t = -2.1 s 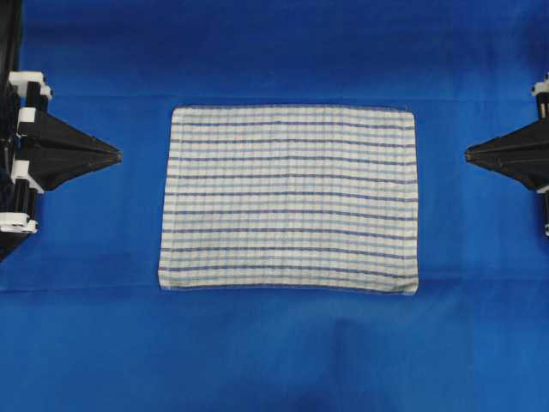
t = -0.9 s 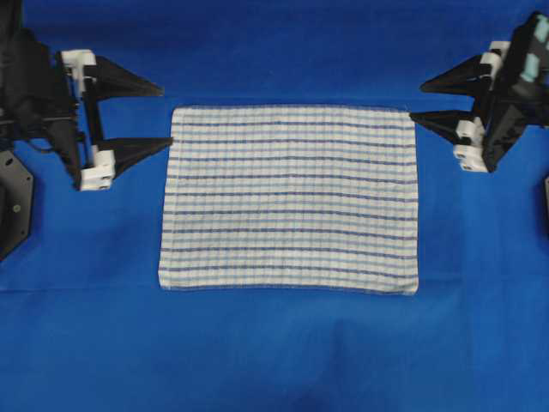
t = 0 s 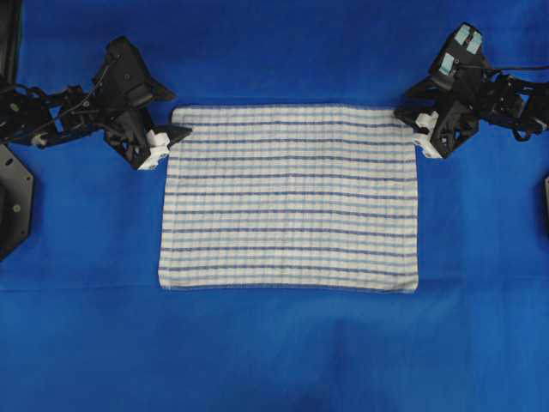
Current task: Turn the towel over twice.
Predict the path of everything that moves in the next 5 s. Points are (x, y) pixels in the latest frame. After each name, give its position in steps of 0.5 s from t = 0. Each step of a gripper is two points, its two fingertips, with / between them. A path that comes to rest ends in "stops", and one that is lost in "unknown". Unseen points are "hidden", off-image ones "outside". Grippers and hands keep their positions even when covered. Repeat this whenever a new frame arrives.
blue-striped white towel: (290, 197) (290, 193) (288, 167) (288, 91) (287, 16) (288, 20) (283, 110) (280, 168) (280, 181) stops
robot's left gripper: (177, 89)/(196, 130) (177, 114)/(180, 119) (177, 85)/(180, 89) (179, 1)/(182, 6) outside outside (168, 129)/(169, 135) (164, 236)/(163, 242) (164, 254)/(162, 260) (171, 248)/(167, 261) (185, 224)/(174, 273)
robot's right gripper: (395, 126)/(416, 90) (398, 114)/(406, 100) (399, 88)/(408, 73) outside outside (421, 17)/outside (412, 164)/(415, 144) (405, 247)/(407, 228) (401, 265)/(403, 247) (396, 267)/(399, 247) (379, 271)/(379, 217)

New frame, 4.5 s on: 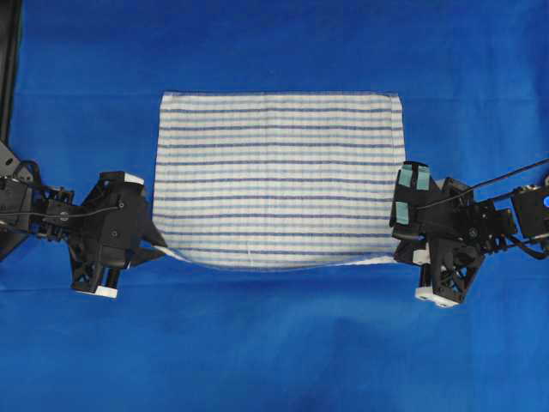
blue-striped white towel: (280, 184) (280, 184) (280, 184) (280, 184) (280, 184) (280, 184) (280, 183) (280, 183) (283, 160) (288, 102) (285, 26)
robot's left gripper: (170, 249)/(168, 260) (185, 225)/(173, 274) (161, 152)/(156, 208) (120, 125)/(117, 181) (118, 107)/(120, 163) (147, 82)/(159, 127) (164, 78)/(181, 116) (172, 94)/(177, 103) (172, 81)/(174, 85) (174, 4)/(177, 10) outside
robot's right gripper: (397, 267)/(399, 247) (380, 274)/(380, 221) (405, 185)/(409, 124) (437, 151)/(445, 88) (434, 142)/(444, 81) (400, 111)/(420, 65) (380, 113)/(400, 75) (382, 112)/(393, 91) (388, 100)/(396, 86) (406, 19)/(417, 5) outside

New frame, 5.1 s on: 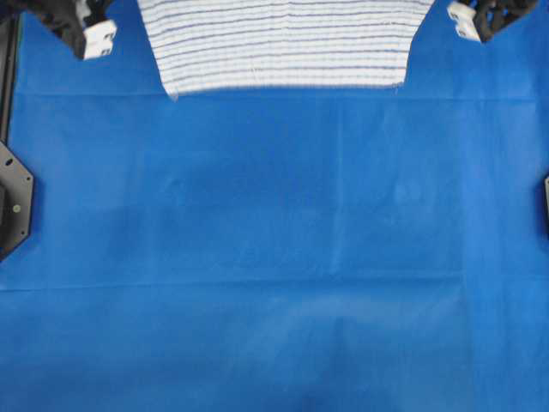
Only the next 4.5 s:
blue-striped white towel: (285, 14) (284, 81) (284, 140) (285, 186) (286, 195) stops
robot's left gripper: outside (155, 60)/(157, 67) (163, 189)/(163, 196) (170, 263)/(169, 269) (171, 273)/(169, 280) (177, 254)/(166, 297) (165, 197)/(155, 247) (127, 128)/(123, 183) (108, 112)/(106, 168) (52, 101)/(52, 157)
robot's right gripper: outside (421, 82)/(430, 62) (404, 203)/(411, 185) (406, 262)/(412, 244) (404, 267)/(410, 250) (392, 272)/(410, 223) (403, 214)/(420, 154) (452, 162)/(470, 97) (465, 144)/(486, 80) (526, 107)/(547, 55)

